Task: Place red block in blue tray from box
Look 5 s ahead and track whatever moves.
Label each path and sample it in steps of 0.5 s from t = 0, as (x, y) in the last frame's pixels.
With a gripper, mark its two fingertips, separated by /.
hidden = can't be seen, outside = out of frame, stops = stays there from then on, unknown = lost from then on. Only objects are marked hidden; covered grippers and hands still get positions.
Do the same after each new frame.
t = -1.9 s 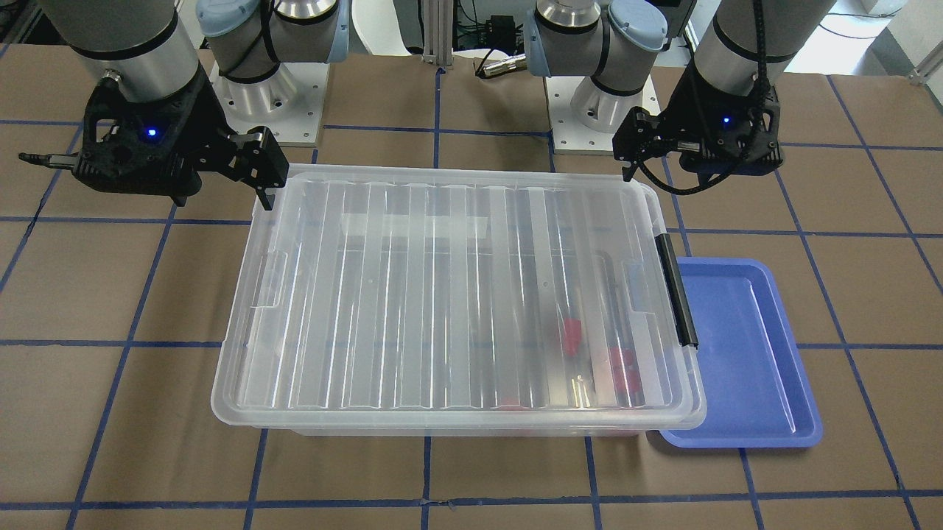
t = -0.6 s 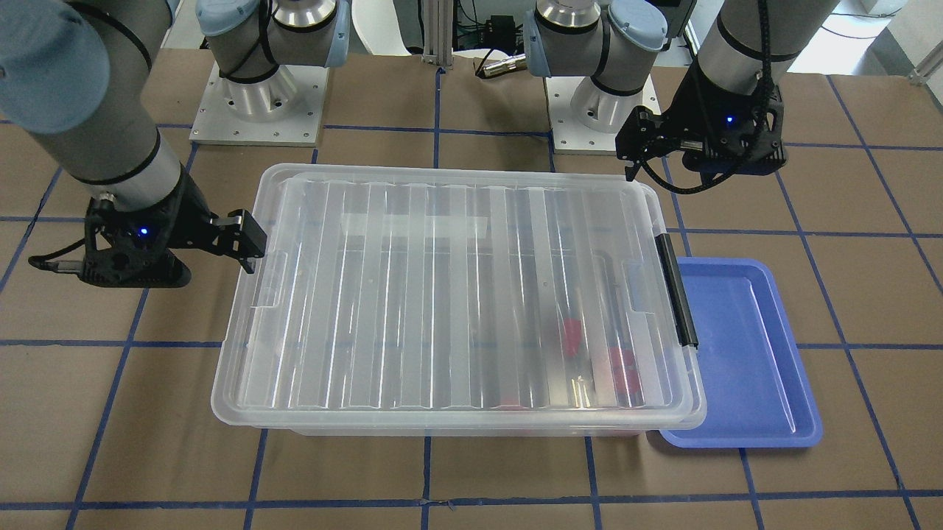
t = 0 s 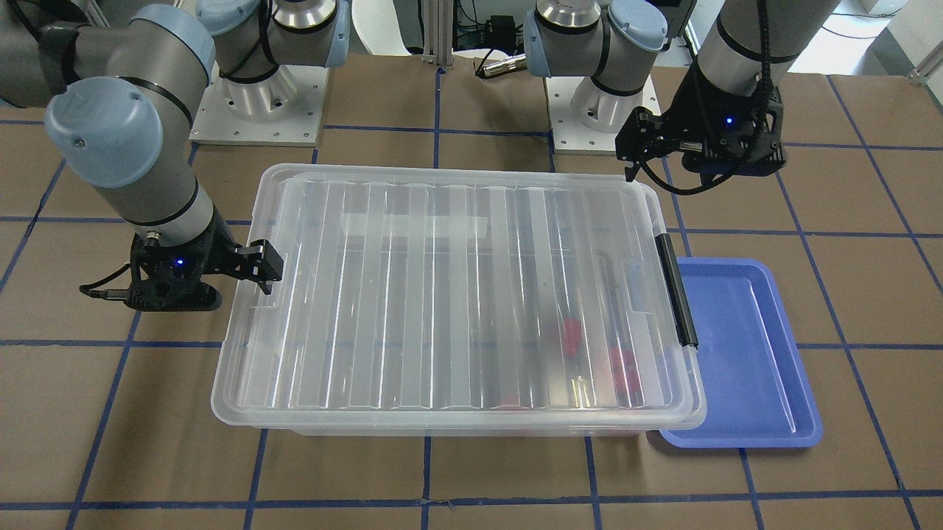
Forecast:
clear plastic box lid: (457, 292) (446, 292) (417, 290) (387, 289) (358, 288) (332, 287) (311, 285) (291, 283) stops
robot's left gripper: (698, 181)/(630, 177) (697, 181)/(629, 178) (694, 183)/(627, 180) (687, 185)/(620, 179) (690, 182)/(623, 177) (689, 183)/(622, 179) (689, 202)/(622, 199) (671, 227)/(621, 223) (652, 259)/(607, 255) (628, 289)/(587, 283) (610, 310)/(570, 304)
robot's right gripper: (266, 287)/(201, 288) (231, 292)/(166, 292) (212, 294)/(146, 296) (184, 293)/(117, 297) (152, 290)/(84, 296) (126, 286)/(56, 293) (103, 280)/(32, 288) (87, 277)/(16, 285) (80, 273)/(7, 281) (51, 230)/outside (65, 173)/outside

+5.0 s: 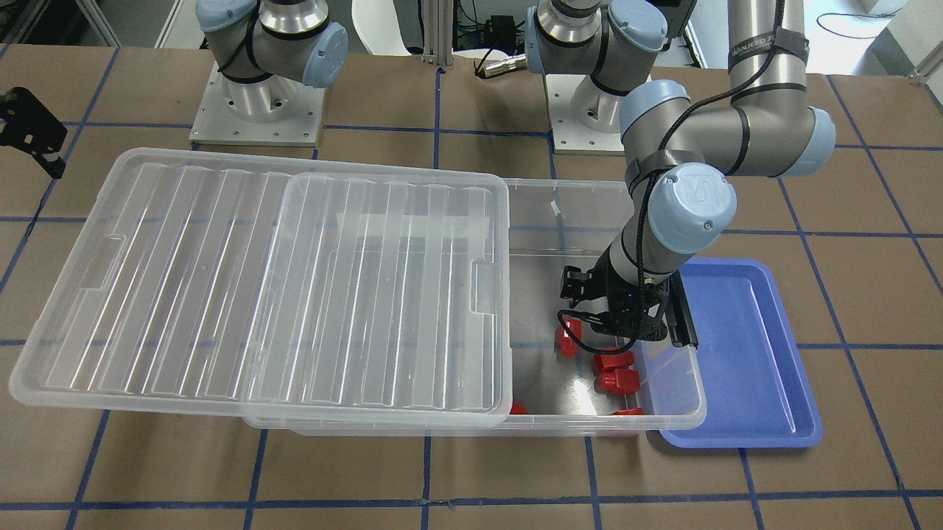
red block: (570, 336) (570, 336) (570, 336) (580, 330) (600, 320) (620, 309) (663, 312) (713, 321) (764, 329) (750, 338) (731, 347)
robot's left gripper: (609, 310)/(570, 304) (593, 322)/(557, 316) (588, 327)/(553, 322) (579, 333)/(558, 330) (581, 331)/(562, 328) (611, 306)/(589, 303) (697, 278)/(673, 277) (790, 277)/(768, 275) (773, 320)/(752, 317) (746, 336)/(728, 334) (734, 338)/(716, 337)
robot's right gripper: (66, 173)/outside (158, 184)/(77, 175) (224, 199)/(148, 189) (233, 209)/(153, 208) (243, 209)/(165, 212) (242, 209)/(163, 212) (239, 209)/(160, 211) (114, 215)/(31, 220) (40, 250)/outside (40, 280)/outside (67, 273)/outside

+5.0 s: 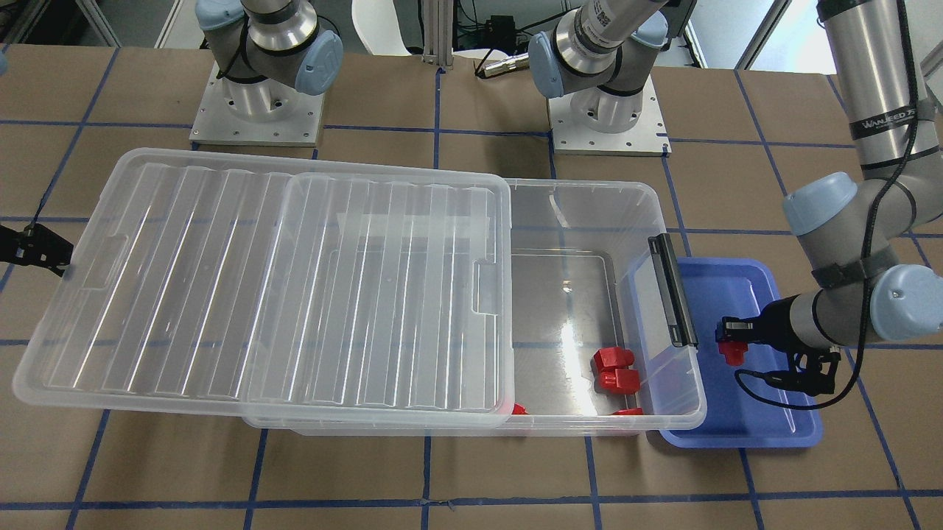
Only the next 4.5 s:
clear plastic box lid: (287, 283) (333, 286) (379, 288) (424, 291) (436, 292) (446, 293) (454, 293) stops
robot's left gripper: (734, 338)/(716, 337) (727, 343)/(710, 341) (726, 346)/(707, 344) (752, 346)/(704, 342) (777, 330)/(724, 325) (791, 291)/(729, 286) (719, 234)/(649, 230) (692, 194)/(621, 192) (694, 187)/(623, 184) (693, 185)/(623, 180)
robot's right gripper: (67, 273)/outside (94, 279)/(26, 282) (155, 290)/(88, 290) (205, 292)/(139, 292) (229, 296)/(163, 298) (192, 288)/(118, 289) (177, 212)/(95, 213) (245, 193)/(165, 195) (266, 185)/(188, 187) (268, 183)/(191, 185)

